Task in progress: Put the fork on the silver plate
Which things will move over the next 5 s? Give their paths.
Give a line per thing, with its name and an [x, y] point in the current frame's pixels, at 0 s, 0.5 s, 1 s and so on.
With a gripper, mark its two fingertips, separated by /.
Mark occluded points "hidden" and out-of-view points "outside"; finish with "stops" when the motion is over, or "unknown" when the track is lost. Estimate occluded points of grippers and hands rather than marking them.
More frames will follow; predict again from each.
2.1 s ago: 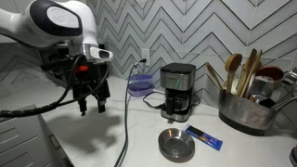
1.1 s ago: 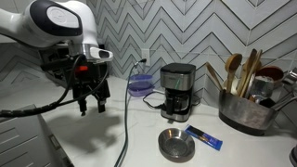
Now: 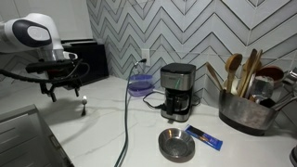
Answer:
gripper: [78, 96]/[57, 101] [79, 97]/[59, 101] [82, 96]/[63, 100] [86, 100]/[68, 104] [88, 102]/[71, 105] [87, 105]/[76, 108] [87, 106]/[81, 108] [87, 106]/[83, 107] [87, 106]/[83, 107] [87, 106]/[82, 107] [84, 106]/[83, 107]

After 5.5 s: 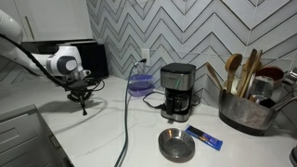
metal fork: [84, 105] [87, 101] [95, 92] [106, 90] [117, 96] [120, 100] [127, 106] [141, 120] [155, 133] [165, 143] [171, 150]
gripper: [84, 106]/[83, 107] [86, 101]/[85, 101] [95, 93]/[94, 93] [108, 89]/[107, 89] [122, 100]/[120, 100] [122, 100]/[121, 100] [125, 101]/[124, 101] [147, 114]/[145, 114] [160, 130]/[158, 130] [170, 143]/[168, 143] [173, 151]/[171, 151]

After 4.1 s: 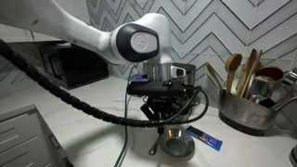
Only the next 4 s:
metal fork: [159, 136] [167, 146] [172, 150] stops
gripper: [162, 133]/[161, 133] [171, 146]/[169, 145] [173, 153]/[172, 153] [174, 154]/[172, 153] [174, 150]/[173, 150] [177, 152]/[170, 150] [186, 144]/[168, 141] [190, 125]/[166, 120] [171, 90]/[153, 87]

